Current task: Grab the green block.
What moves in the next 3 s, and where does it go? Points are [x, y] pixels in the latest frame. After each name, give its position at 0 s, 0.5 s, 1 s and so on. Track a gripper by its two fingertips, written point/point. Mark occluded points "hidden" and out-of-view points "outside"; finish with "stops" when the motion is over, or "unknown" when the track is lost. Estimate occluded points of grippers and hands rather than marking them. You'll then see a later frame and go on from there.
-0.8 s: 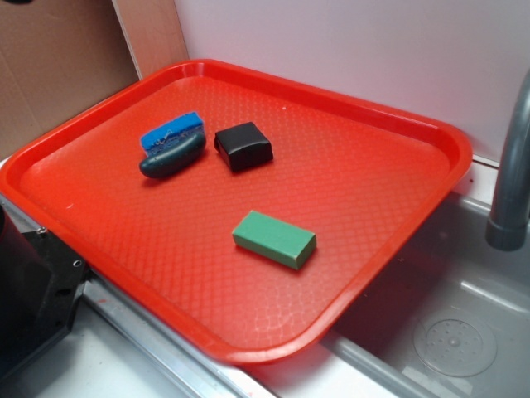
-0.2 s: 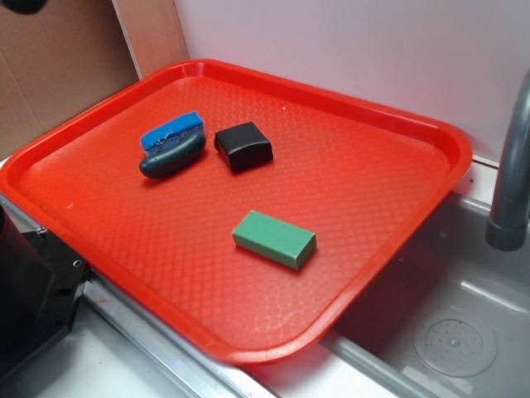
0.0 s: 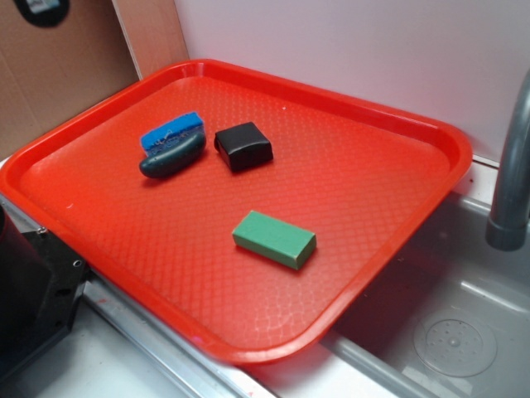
green block: [274, 240] [274, 240] [274, 240] [274, 240] [284, 237] [262, 183] [205, 87]
robot's right gripper: outside/[63, 15] [179, 52]/[156, 88] [273, 131]/[227, 170] [297, 200]/[248, 241] [302, 225]/[264, 259] [272, 209]/[245, 242] [203, 77]/[203, 105]

